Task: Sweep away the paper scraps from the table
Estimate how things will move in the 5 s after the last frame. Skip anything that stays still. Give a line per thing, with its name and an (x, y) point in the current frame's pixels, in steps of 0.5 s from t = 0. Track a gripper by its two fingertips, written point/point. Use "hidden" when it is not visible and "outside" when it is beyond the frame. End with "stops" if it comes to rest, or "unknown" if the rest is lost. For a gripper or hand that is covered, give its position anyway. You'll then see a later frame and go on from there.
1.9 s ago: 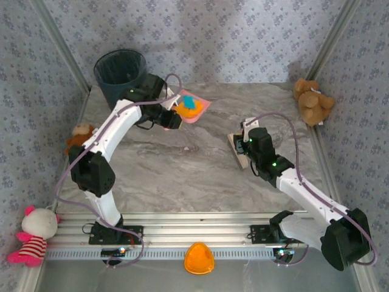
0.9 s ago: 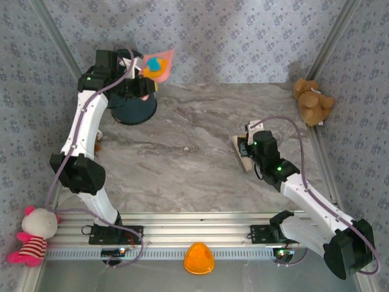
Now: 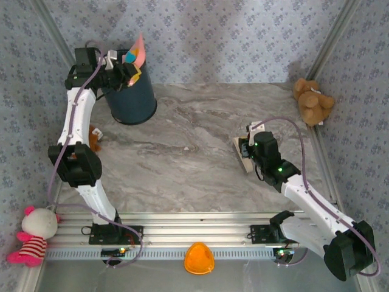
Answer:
pink dustpan: (136, 56) (132, 55) (131, 55) (128, 54) (125, 53) (125, 50) (125, 47) (127, 49) (150, 72) (169, 96) (187, 120)
robot's left gripper: (138, 76)/(139, 73) (135, 74)/(135, 69) (136, 71)/(135, 67) (135, 68)/(133, 63) (135, 68)/(132, 63) (135, 65)/(132, 61) (134, 66)/(133, 61) (135, 71)/(137, 67) (147, 93)/(151, 92) (160, 113)/(165, 114) (174, 134)/(178, 135)

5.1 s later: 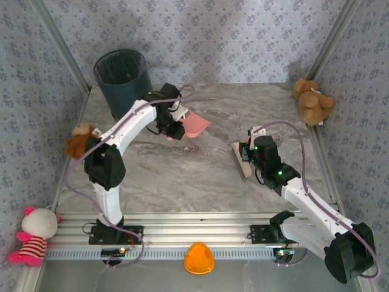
pink dustpan: (191, 125) (196, 137) (198, 140) stops
wooden hand brush: (244, 159) (245, 159) (246, 159) (246, 159) (247, 159) (247, 158) (247, 150) (241, 136) (226, 131) (214, 134) (209, 137)
robot's left gripper: (176, 136)/(180, 138) (182, 148)/(185, 149) (184, 150)/(188, 152) (184, 152)/(188, 154) (181, 153)/(187, 156) (179, 151)/(186, 155) (169, 148)/(176, 153) (149, 146)/(157, 149) (148, 146)/(156, 149) stops
robot's right gripper: (242, 143)/(248, 142) (243, 142)/(249, 142) (244, 142)/(249, 142) (245, 143)/(251, 142) (246, 143)/(251, 142) (246, 143)/(252, 142) (244, 133)/(250, 133) (237, 118)/(243, 116) (216, 119)/(220, 116) (202, 125)/(205, 121) (195, 132)/(198, 128)

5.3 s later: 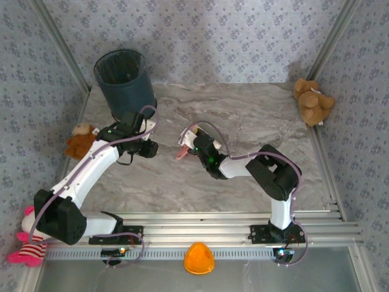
wooden hand brush: (206, 139) (206, 139) (206, 139) (208, 137) (209, 134) stops
robot's left gripper: (145, 147)/(154, 150) (145, 147)/(154, 150) (145, 147)/(154, 150) (145, 147)/(154, 150) (145, 147)/(154, 150) (145, 147)/(154, 150) (142, 145)/(151, 147) (127, 134)/(137, 135) (116, 135)/(126, 135) (113, 140)/(125, 139) (116, 140)/(128, 140)
robot's right gripper: (193, 134)/(196, 131) (190, 141)/(195, 135) (189, 146)/(197, 138) (190, 153)/(200, 142) (193, 159)/(206, 146) (201, 165)/(216, 152) (209, 156)/(228, 147) (239, 142)/(260, 140) (262, 139)/(283, 141) (264, 143)/(285, 143) (267, 142)/(288, 144)

